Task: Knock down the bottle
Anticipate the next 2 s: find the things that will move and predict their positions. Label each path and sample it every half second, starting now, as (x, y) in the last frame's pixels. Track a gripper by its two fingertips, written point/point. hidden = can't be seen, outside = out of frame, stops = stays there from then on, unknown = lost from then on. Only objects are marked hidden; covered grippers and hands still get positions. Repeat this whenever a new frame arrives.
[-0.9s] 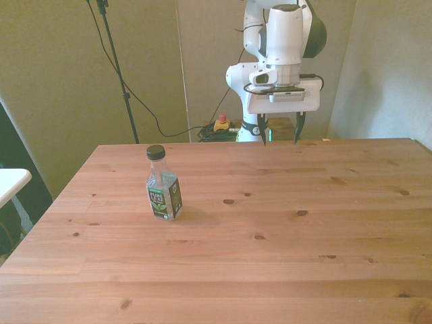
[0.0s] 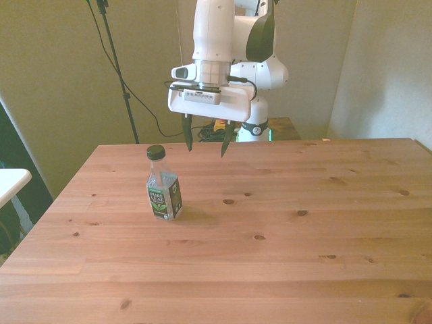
robot gripper: (190, 151)/(222, 157) (177, 158)/(207, 165) (169, 158)/(188, 164) (157, 159)/(167, 162) (144, 160)/(146, 161)

